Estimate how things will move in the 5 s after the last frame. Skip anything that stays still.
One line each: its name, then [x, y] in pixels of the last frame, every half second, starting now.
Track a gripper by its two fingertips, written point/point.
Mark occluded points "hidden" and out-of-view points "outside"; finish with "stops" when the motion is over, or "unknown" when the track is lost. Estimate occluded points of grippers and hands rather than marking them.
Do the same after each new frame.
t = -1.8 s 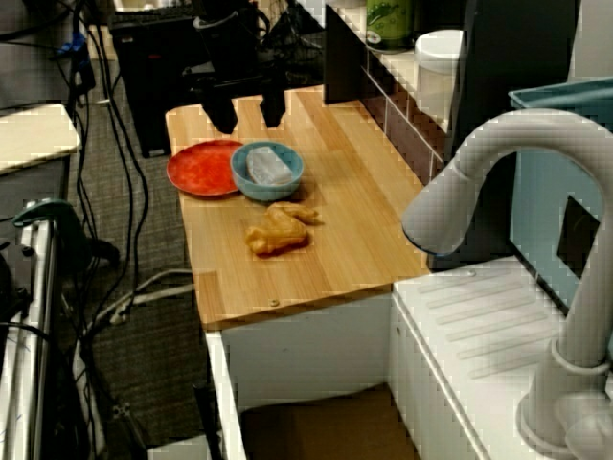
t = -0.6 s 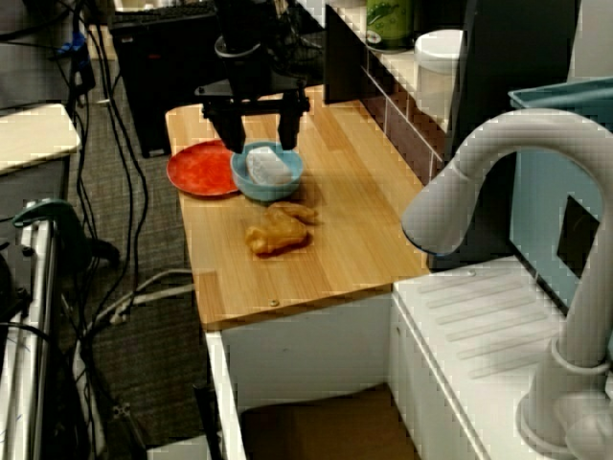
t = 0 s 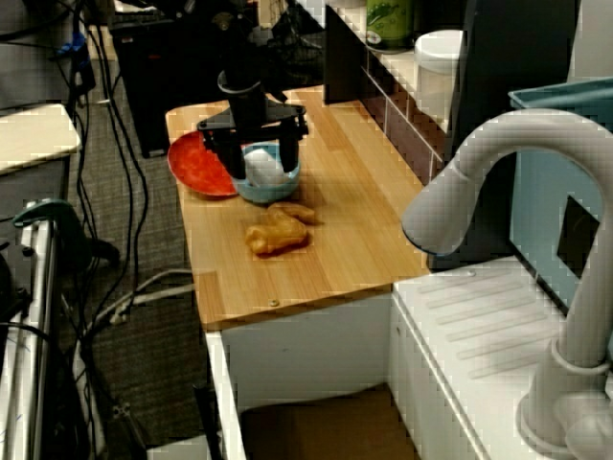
white and orange toy sushi: [265, 170] [266, 168] [263, 168] [261, 164] [262, 154] [268, 132] [274, 109] [272, 104] [269, 111] [271, 122] [273, 125]
black robot gripper: [239, 179]/[289, 172] [241, 178]/[291, 169] [245, 176]/[284, 170] [243, 172]/[281, 165] [245, 161]/[281, 155] [250, 138]/[286, 134] [257, 114]/[290, 112] [254, 107]/[287, 106] [251, 113]/[283, 111] [254, 123]/[284, 122] [256, 125]/[286, 125]

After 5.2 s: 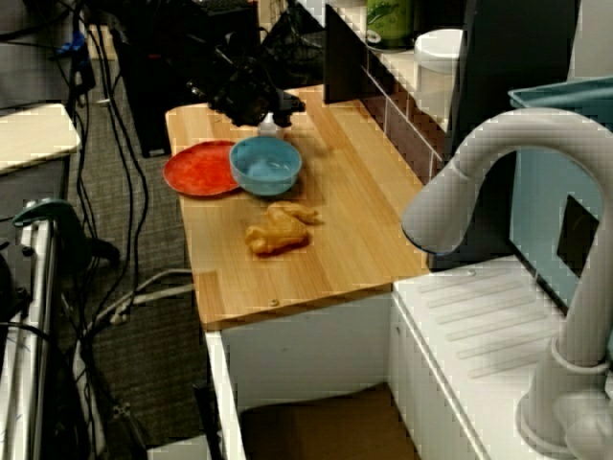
black robot gripper: [254, 126]/[285, 126] [245, 136]/[284, 136] [237, 139]/[280, 138] [231, 133]/[275, 130] [230, 130]/[273, 126] [228, 129]/[268, 125] [222, 129]/[261, 125] [217, 129]/[253, 125] [215, 139]/[250, 136] [216, 143]/[250, 140] [217, 152]/[252, 149]

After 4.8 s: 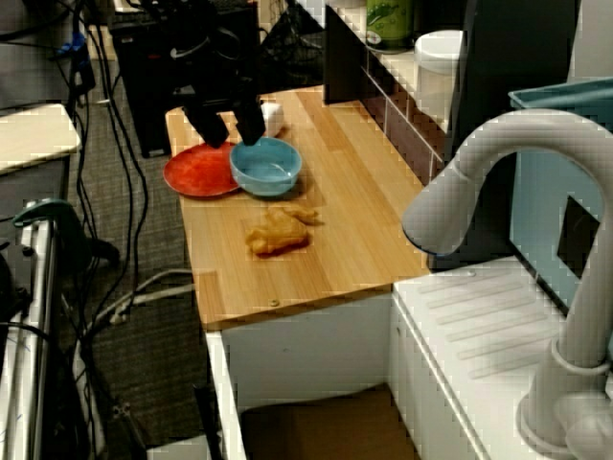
blue bowl: [266, 167] [266, 167] [270, 162] [278, 149] [287, 137] [300, 147] [317, 172] [312, 173] stops
black robot gripper: [216, 148]/[251, 145] [218, 158]/[253, 157] [224, 159]/[255, 158] [239, 151]/[261, 148] [253, 143]/[268, 137] [269, 154]/[280, 149] [285, 178]/[296, 176] [270, 182]/[293, 179] [258, 177]/[292, 176] [255, 164]/[291, 161] [250, 150]/[288, 144]

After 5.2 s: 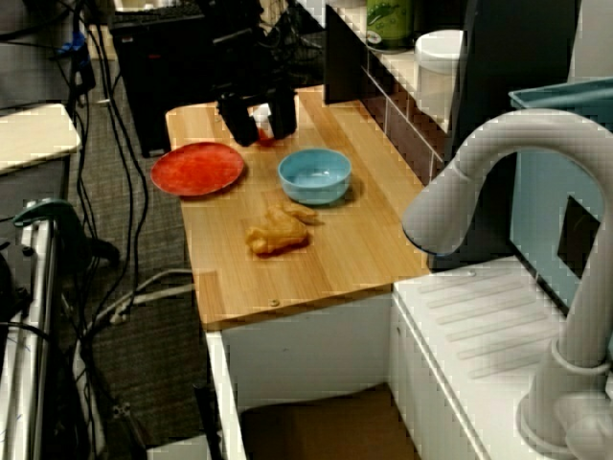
white and orange toy sushi: [264, 123] [264, 123] [264, 123] [264, 123] [264, 123] [264, 123] [264, 123] [260, 117] [249, 108] [236, 105] [217, 122]
black robot gripper: [246, 146]/[284, 138] [229, 129]/[266, 123] [221, 108]/[257, 103] [224, 107]/[259, 104] [233, 121]/[267, 119] [239, 128]/[273, 127] [240, 133]/[275, 132] [239, 126]/[268, 126] [227, 118]/[256, 117] [213, 114]/[243, 114] [194, 131]/[222, 133]

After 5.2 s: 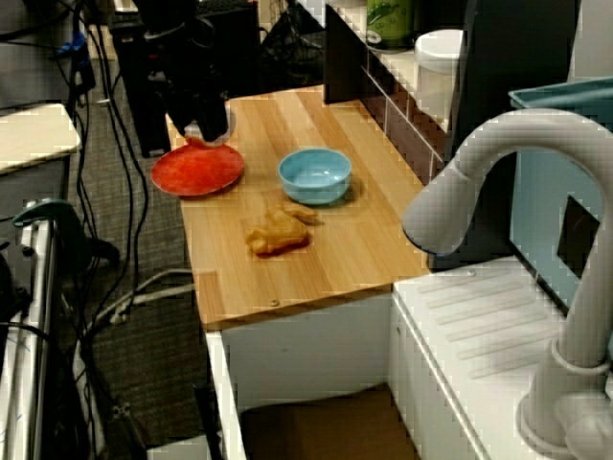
white and orange toy sushi: [210, 128] [211, 141] [213, 157] stops
black robot gripper: [186, 137]/[214, 141] [187, 148]/[215, 154] [188, 158]/[219, 164] [189, 158]/[224, 164] [190, 157]/[226, 164] [190, 157]/[223, 162] [196, 157]/[227, 163] [213, 160]/[240, 167] [229, 163]/[253, 172] [230, 174]/[247, 179] [231, 186]/[240, 187]

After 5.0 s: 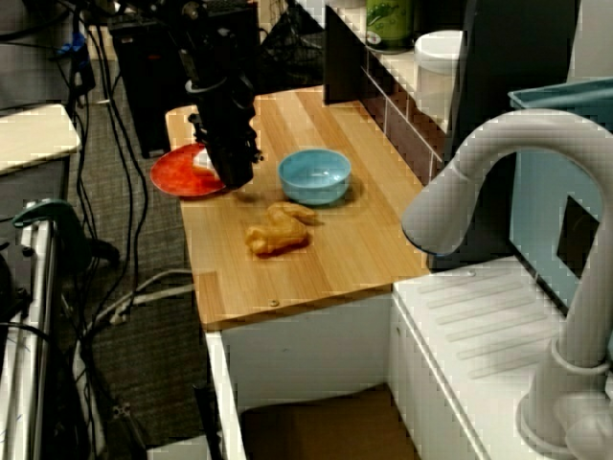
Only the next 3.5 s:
toy chicken wing: [281, 229] [281, 229] [281, 229] [282, 230] [288, 236] [292, 241] [291, 244] [285, 251]
black robot gripper: [231, 186]/[240, 187] [250, 195]/[259, 196] [262, 203]/[272, 204] [256, 213]/[265, 214] [274, 224]/[284, 223] [289, 233]/[300, 230] [279, 232]/[291, 230] [259, 229]/[270, 229]

